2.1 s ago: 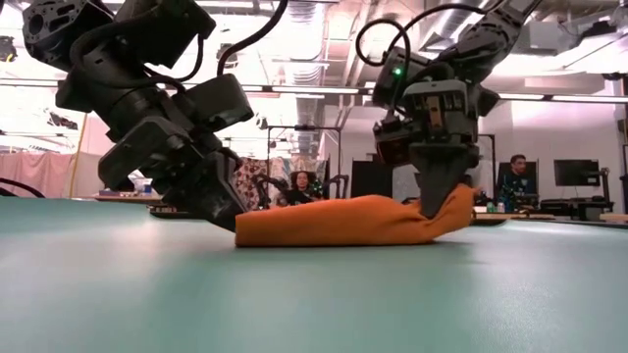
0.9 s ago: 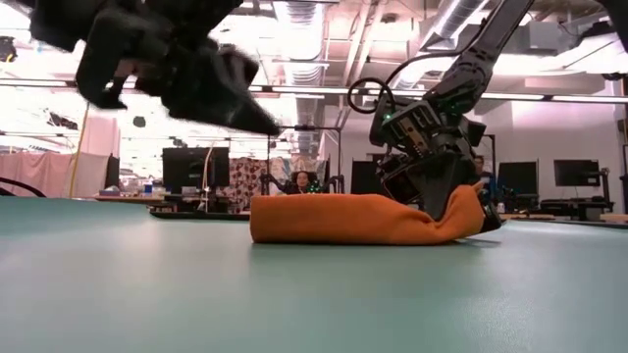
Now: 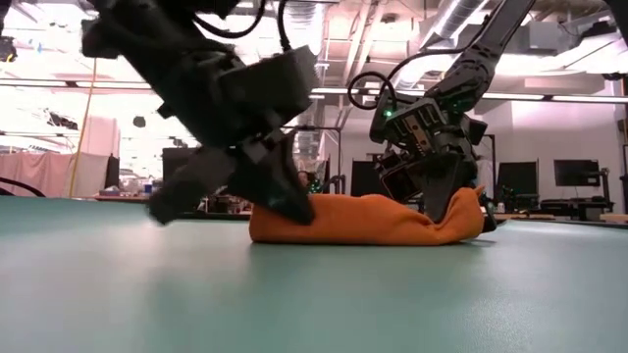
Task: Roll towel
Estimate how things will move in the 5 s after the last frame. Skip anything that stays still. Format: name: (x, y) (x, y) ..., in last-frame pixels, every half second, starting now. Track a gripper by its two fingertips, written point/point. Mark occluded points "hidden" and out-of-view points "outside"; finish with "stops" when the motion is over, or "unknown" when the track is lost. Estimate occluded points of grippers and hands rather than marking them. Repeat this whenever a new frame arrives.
orange towel: (365, 219) (367, 219) (370, 222) (361, 220) (361, 222) (361, 223) (363, 224) (365, 226) (367, 228) (359, 227) (354, 227)
left gripper: (308, 223)/(310, 208) (319, 219)/(316, 208) (312, 226)/(312, 218) (303, 228)/(306, 223) (302, 228)/(305, 224) (302, 228)/(305, 224) (302, 228)/(305, 224) (302, 228)/(305, 224) (302, 228)/(305, 224) (297, 217)/(300, 212) (283, 227)/(287, 222)
right gripper: (437, 224)/(436, 215) (435, 224)/(434, 216) (430, 230)/(430, 221) (415, 223)/(417, 217) (422, 223)/(424, 216) (429, 216)/(434, 211) (427, 217)/(430, 212) (422, 220)/(424, 215) (417, 223)/(417, 218) (411, 223)/(411, 218) (408, 216)/(408, 211)

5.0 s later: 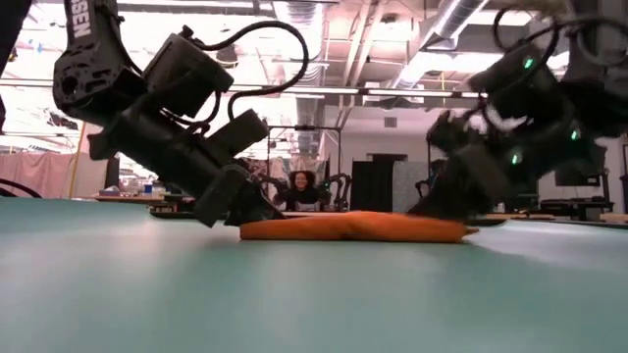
orange towel: (354, 227) (355, 226) (355, 226) (354, 226) (353, 222) (357, 217) (353, 221) (346, 218) stops
left gripper: (283, 227)/(287, 222) (282, 227)/(287, 222) (281, 228)/(287, 223) (276, 230)/(287, 223) (258, 235)/(280, 224) (247, 236)/(267, 224) (246, 236)/(265, 224) (245, 236)/(263, 224) (206, 243)/(234, 215) (226, 203)/(236, 191) (234, 215)/(239, 209)
right gripper: (408, 216)/(408, 211) (411, 187)/(401, 179) (421, 217)/(413, 201) (407, 239)/(412, 218) (402, 227)/(410, 217) (417, 208)/(422, 201) (413, 220)/(416, 211) (400, 205)/(405, 200) (397, 208)/(402, 202) stops

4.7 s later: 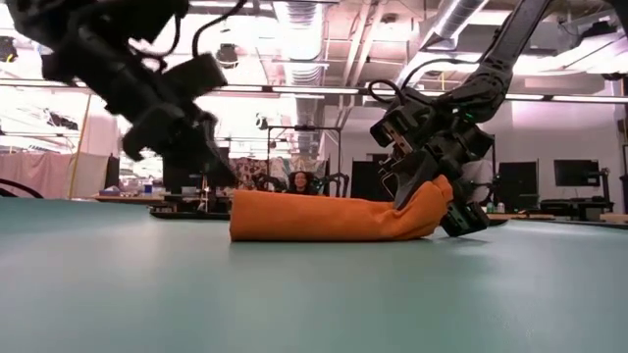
orange towel: (341, 216) (342, 219) (340, 217) (339, 215) (347, 217) (351, 219) (348, 219) (341, 220) (338, 221) (335, 221) (324, 221)
left gripper: (234, 186)/(237, 181) (234, 226)/(240, 220) (234, 234)/(241, 225) (234, 241)/(241, 230) stops
right gripper: (396, 210)/(401, 203) (394, 209)/(399, 203) (381, 200)/(390, 199) (369, 191)/(380, 195) (385, 180)/(388, 179) (402, 178)/(398, 173) (403, 194)/(397, 187) (392, 206)/(388, 198) (392, 212)/(390, 201) (392, 218)/(391, 205) (371, 208)/(367, 199)

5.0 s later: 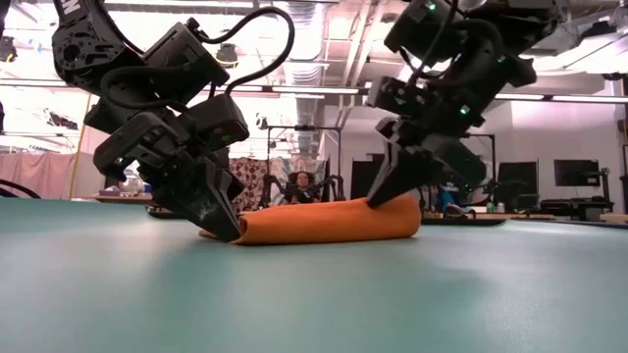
left gripper: (234, 242)/(241, 231) (229, 242)/(238, 232) (222, 241)/(230, 232) (217, 241)/(226, 231) (196, 239)/(204, 231) (226, 158)/(230, 153) (265, 139)/(268, 135) (283, 195)/(286, 191) (293, 229)/(296, 225) stops
right gripper: (371, 208)/(367, 199) (355, 201)/(352, 194) (351, 200)/(349, 193) (359, 209)/(355, 202) (384, 215)/(379, 207) (403, 216)/(397, 208) (405, 216)/(399, 208) (405, 216)/(399, 208) (402, 213)/(396, 206) (392, 208)/(389, 201) (383, 202)/(381, 196)

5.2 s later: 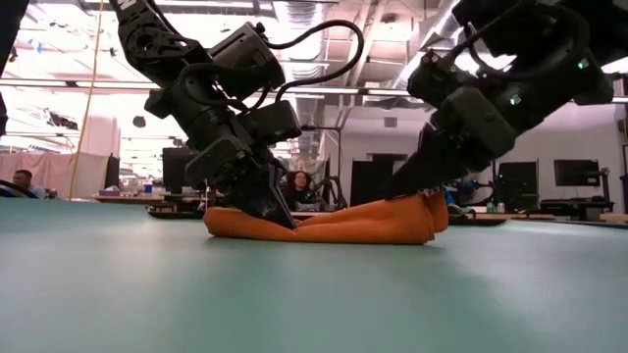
orange towel: (327, 223) (324, 224) (321, 225) (320, 227) (324, 227) (328, 227) (330, 227) (328, 229) (329, 228) (353, 228) (373, 219)
left gripper: (293, 229)/(296, 225) (290, 215)/(293, 210) (287, 200)/(290, 196) (283, 191)/(287, 187) (278, 207)/(282, 203) (272, 223)/(277, 218) (269, 232)/(274, 227) (269, 232)/(274, 227) (263, 232)/(268, 227) (253, 237)/(265, 228) (207, 190)/(226, 183)
right gripper: (380, 200)/(378, 194) (382, 211)/(380, 205) (385, 222)/(382, 215) (388, 229)/(384, 221) (395, 220)/(385, 207) (401, 210)/(385, 194) (402, 214)/(387, 194) (394, 238)/(391, 215) (394, 239)/(400, 222) (433, 234)/(433, 222) (444, 230)/(443, 219)

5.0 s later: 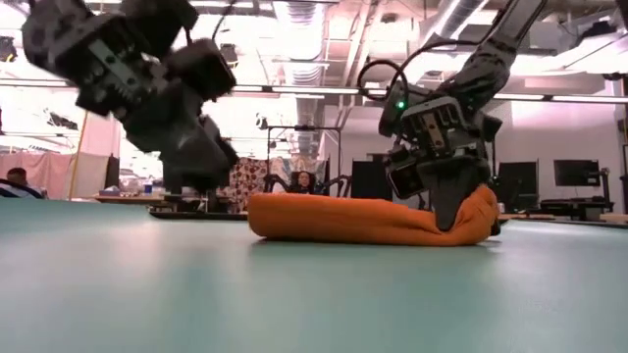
orange towel: (373, 219) (371, 216) (374, 216) (380, 215) (379, 215) (376, 216) (362, 216) stops
left gripper: (207, 190)/(226, 183) (255, 198)/(262, 187) (285, 218)/(288, 207) (301, 207)/(305, 199) (303, 189)/(310, 181) (251, 226)/(272, 219) (247, 226)/(269, 219) (250, 229)/(269, 221) (255, 232)/(270, 224) stops
right gripper: (444, 230)/(443, 219) (438, 212)/(439, 204) (439, 209)/(441, 202) (441, 210)/(442, 203) (441, 210)/(442, 204) (441, 209)/(442, 202) (419, 212)/(424, 205) (424, 206)/(429, 201) (435, 197)/(440, 194) (409, 172)/(401, 164) (395, 186)/(380, 178)

